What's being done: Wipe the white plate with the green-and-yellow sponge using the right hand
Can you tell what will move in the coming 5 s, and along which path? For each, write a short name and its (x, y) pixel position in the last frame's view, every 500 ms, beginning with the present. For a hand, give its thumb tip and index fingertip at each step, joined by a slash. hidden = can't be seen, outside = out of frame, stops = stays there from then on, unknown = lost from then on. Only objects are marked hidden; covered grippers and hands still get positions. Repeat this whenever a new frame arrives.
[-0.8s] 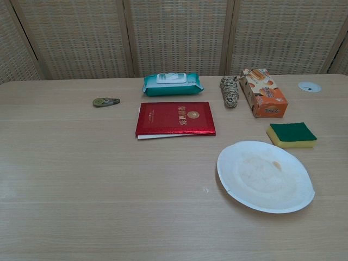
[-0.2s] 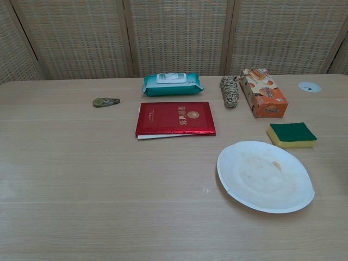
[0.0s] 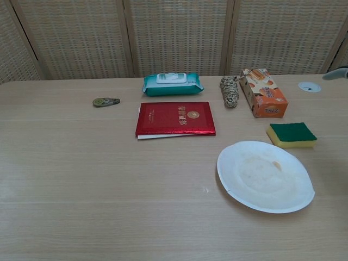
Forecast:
green-and-yellow sponge: (291, 135) (291, 135) (291, 135) (292, 136) (286, 121) (270, 113) (267, 135) (270, 148) (277, 149) (283, 152) (285, 154)
five-fingered robot hand: (347, 111)/(324, 78) (324, 132)/(296, 98) (308, 144)/(280, 113) (302, 147)/(280, 120) (290, 131)/(274, 107) (279, 122)/(255, 101) (281, 138)/(251, 117) (283, 146)/(254, 128) (287, 142)/(258, 133) (291, 139)/(261, 137) (292, 140)/(262, 140)

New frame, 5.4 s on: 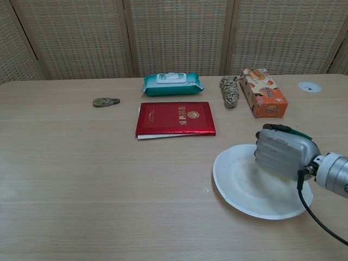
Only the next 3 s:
green-and-yellow sponge: (286, 153) (299, 152) (297, 156) (295, 157) (294, 151) (297, 131) (301, 119)
five-fingered robot hand: (294, 140)/(264, 138) (306, 139)/(275, 135) (304, 141)/(274, 140) (300, 143)/(272, 143) (301, 139)/(270, 135) (308, 131)/(274, 117) (314, 128)/(280, 110)

